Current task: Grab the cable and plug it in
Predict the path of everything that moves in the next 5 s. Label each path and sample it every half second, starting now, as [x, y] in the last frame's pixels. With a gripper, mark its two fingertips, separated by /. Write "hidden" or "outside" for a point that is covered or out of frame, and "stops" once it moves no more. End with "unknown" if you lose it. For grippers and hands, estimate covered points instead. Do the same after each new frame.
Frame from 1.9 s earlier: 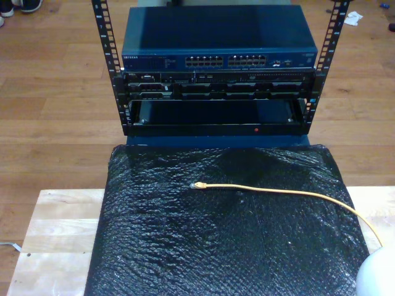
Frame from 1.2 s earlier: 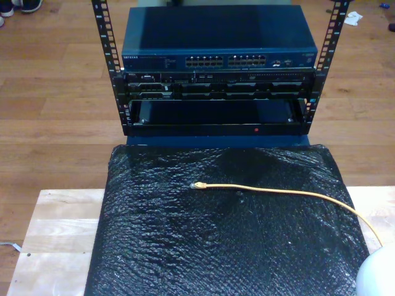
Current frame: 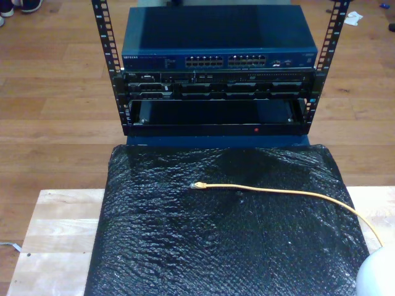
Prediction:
robot's left gripper: outside outside outside outside outside outside [13, 291]/outside [29, 283]/outside [42, 274]/outside [65, 263]/outside [75, 256]/outside
robot's right gripper: outside outside outside outside outside outside outside outside outside outside [365, 137]/[362, 100]

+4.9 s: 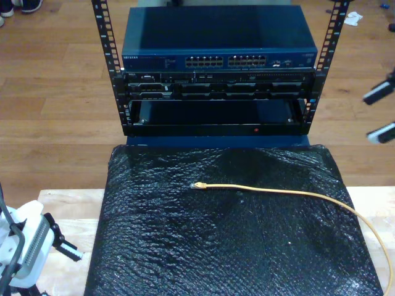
robot's left gripper: [74, 260]/outside [84, 243]/[68, 287] [82, 227]/[67, 269] [99, 219]/[87, 258] [96, 201]/[88, 239] stops
robot's right gripper: [380, 139]/[375, 102] [316, 132]/[314, 96] [296, 135]/[294, 100] [269, 158]/[266, 123] [239, 175]/[236, 142] [223, 187]/[219, 155] [216, 194]/[213, 163] [213, 194]/[212, 169] [216, 196]/[217, 169] [211, 195]/[213, 172] [211, 192]/[212, 175]

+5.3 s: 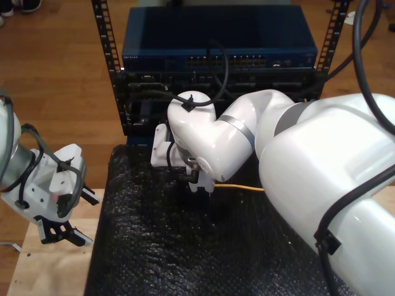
yellow ethernet cable: [314, 195] [314, 195] [314, 195] [313, 194] [312, 193] [312, 198] [319, 207] [320, 214] [315, 216] [312, 216] [310, 217]
robot's left gripper: [94, 203]/[86, 240] [94, 203]/[86, 240] [94, 203]/[86, 240] [94, 203]/[86, 240] [93, 205]/[85, 242] [88, 207]/[80, 244] [105, 203]/[99, 239] [152, 173]/[145, 210] [191, 156]/[187, 192] [195, 145]/[192, 181] [202, 145]/[200, 174]
robot's right gripper: [211, 191]/[212, 177] [212, 189]/[212, 179] [212, 185]/[213, 181] [213, 185]/[213, 180] [214, 171]/[214, 166] [219, 178]/[219, 174] [256, 175]/[255, 170] [259, 181]/[259, 176] [257, 177]/[257, 173] [247, 172]/[247, 168] [245, 172]/[245, 169]

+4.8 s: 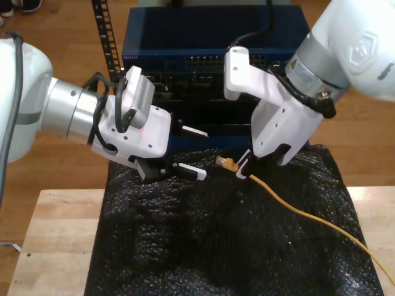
yellow ethernet cable: [310, 216] [310, 217] [308, 218] [307, 218] [307, 218] [307, 219] [307, 218] [307, 219] [306, 217] [300, 216] [293, 213]
robot's left gripper: [201, 141]/[198, 174] [206, 149]/[203, 176] [208, 152]/[205, 176] [209, 155]/[207, 174] [210, 158]/[208, 173] [212, 162]/[210, 173] [213, 170]/[213, 174] [212, 168]/[212, 173] [220, 168]/[219, 173] [190, 157]/[189, 160] [182, 152]/[180, 154]
robot's right gripper: [245, 173]/[245, 169] [245, 175]/[245, 172] [242, 176]/[242, 173] [241, 176]/[241, 173] [240, 177]/[240, 174] [240, 177]/[240, 174] [240, 177]/[240, 174] [246, 185]/[242, 147] [245, 171]/[241, 131] [254, 153]/[245, 104] [247, 143]/[235, 85]

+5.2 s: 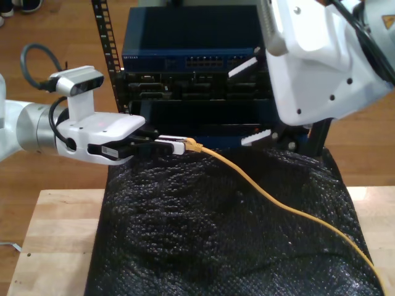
yellow ethernet cable: [292, 210] [291, 207] [289, 205] [288, 204] [286, 204] [286, 206] [286, 207] [286, 208] [285, 207] [287, 206] [289, 203]
robot's left gripper: [180, 149]/[178, 151] [176, 144]/[173, 146] [170, 141]/[166, 142] [167, 144]/[163, 145] [164, 141]/[160, 142] [163, 142]/[158, 142] [163, 144]/[159, 144] stops
robot's right gripper: [251, 139]/[240, 77] [228, 143]/[215, 80] [198, 165]/[183, 102] [193, 160]/[182, 96] [192, 163]/[181, 99] [190, 151]/[184, 105] [189, 149]/[184, 113] [183, 152]/[179, 123] [182, 151]/[179, 127] stops

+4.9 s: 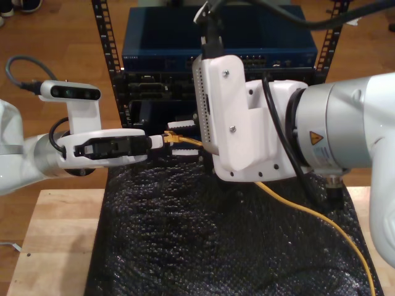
yellow ethernet cable: [289, 203] [290, 203] [295, 197] [293, 197] [291, 194] [316, 185] [339, 158] [351, 144] [356, 163] [358, 175] [360, 183]
robot's left gripper: [163, 147]/[158, 147] [163, 148]/[158, 148] [163, 148]/[158, 148] [169, 148]/[143, 148] [173, 146]/[134, 147] [177, 140]/[144, 143] [177, 123]/[158, 131] [127, 123]/[120, 137] [72, 147]/[67, 171] [2, 184]/outside outside
robot's right gripper: [182, 148]/[179, 128] [181, 147]/[178, 129] [178, 143]/[177, 135] [177, 145]/[176, 137] [175, 143]/[174, 136] [218, 107]/[219, 99] [270, 91]/[272, 84] [301, 92]/[303, 86] [299, 107]/[301, 101] [301, 113]/[303, 108] [302, 119]/[303, 114]

